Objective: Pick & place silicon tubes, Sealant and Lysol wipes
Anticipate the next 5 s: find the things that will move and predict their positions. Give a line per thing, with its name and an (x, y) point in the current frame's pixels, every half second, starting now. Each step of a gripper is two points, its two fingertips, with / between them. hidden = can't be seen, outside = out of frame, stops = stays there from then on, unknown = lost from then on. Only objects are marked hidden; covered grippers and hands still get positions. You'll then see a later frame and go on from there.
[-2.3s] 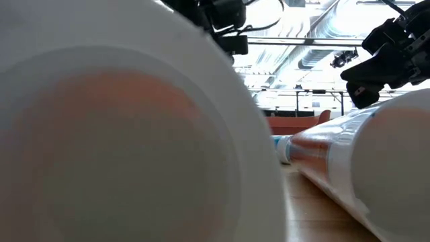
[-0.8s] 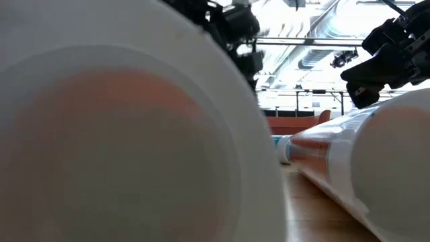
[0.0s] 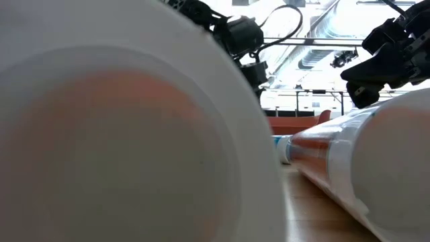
white and orange sealant tube: (131, 138) (131, 138) (131, 138) (131, 138) (135, 138) (134, 138) (103, 140) (97, 140) (117, 139) (143, 137) (166, 136)
blue silicone sealant tube: (243, 149) (245, 149) (250, 149) (254, 149) (250, 149) (246, 149) (246, 149) (246, 149) (250, 146) (257, 140) hidden
white silicone tube with nozzle: hidden hidden hidden (250, 151) hidden hidden (207, 150) (208, 150) (211, 150) hidden hidden
robot's left gripper: (262, 113)/(247, 125) (265, 114)/(249, 125) (269, 125)/(253, 136) (264, 136)/(248, 145) (248, 144)/(232, 148) (245, 144)/(238, 146) (246, 145)/(239, 146) (249, 144)/(240, 146) (250, 141)/(242, 143) (261, 124)/(256, 126) (270, 101)/(267, 102)

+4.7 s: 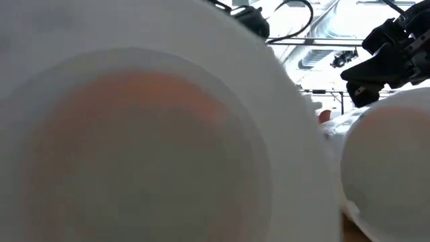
white and orange sealant tube: (159, 136) (172, 136) (179, 136) (168, 136) (176, 136) stops
robot's left gripper: (263, 112)/(259, 114) (275, 94)/(277, 95) (257, 76)/(263, 75) (227, 68)/(233, 68) (208, 67)/(213, 69) (184, 88)/(187, 94) (176, 90)/(176, 96) (181, 98)/(180, 105) (178, 109)/(178, 116) (176, 107)/(176, 119) (182, 101)/(182, 108)

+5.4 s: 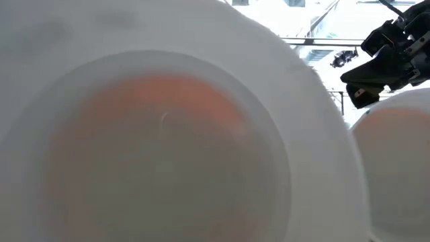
robot's left gripper: (190, 87)/(190, 87) (185, 77)/(185, 77) (166, 70)/(166, 70) (152, 60)/(152, 60) (132, 54)/(132, 54) (122, 47)/(122, 47) (105, 56)/(105, 56) (102, 54)/(102, 54) stops

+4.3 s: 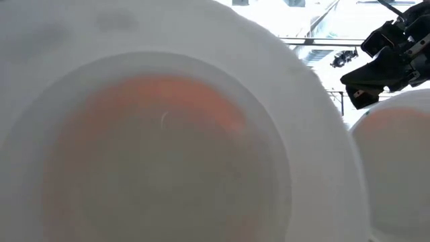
robot's right gripper: (342, 80)/(341, 81) (341, 79)/(340, 80) (340, 75)/(339, 75) (336, 77)/(335, 79) (328, 81)/(327, 87) (310, 97)/(316, 105) (308, 120)/(317, 123) (315, 128)/(325, 131) (302, 114)/(311, 116) (330, 110)/(340, 117) (369, 114)/(389, 136)

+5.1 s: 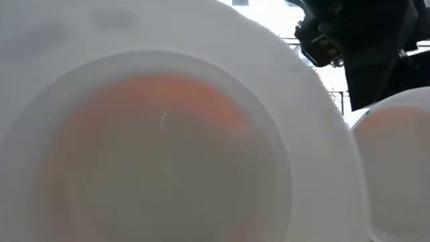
white and orange sealant tube: (375, 161) (375, 161) (373, 161) (380, 161) (388, 161) (392, 160) (391, 141) (382, 111) (364, 89) (345, 72) (325, 55)
robot's right gripper: (353, 111)/(380, 136) (308, 96)/(360, 112) (283, 132)/(356, 140) (308, 190)/(400, 188) (332, 195)/(415, 189) (351, 193)/(404, 187) (355, 169)/(399, 163) (341, 128)/(378, 127) (306, 117)/(337, 118) (307, 69)/(327, 71) (304, 58)/(317, 56)

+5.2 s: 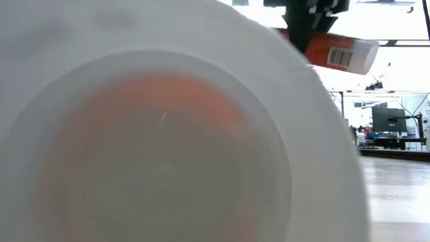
white and orange sealant tube: (317, 48) (302, 64) hidden hidden hidden hidden hidden hidden hidden hidden hidden
white silicone tube with nozzle: hidden hidden hidden hidden (330, 150) (346, 150) (353, 150) stops
robot's right gripper: (298, 61)/(307, 59) (291, 77)/(293, 72) (286, 83)/(284, 76) (285, 100)/(283, 93) (281, 122)/(278, 114) (283, 131)/(278, 121) (282, 116)/(277, 105) (280, 99)/(280, 88) (285, 94)/(292, 92) (334, 96)/(342, 90) (374, 135)/(383, 124)

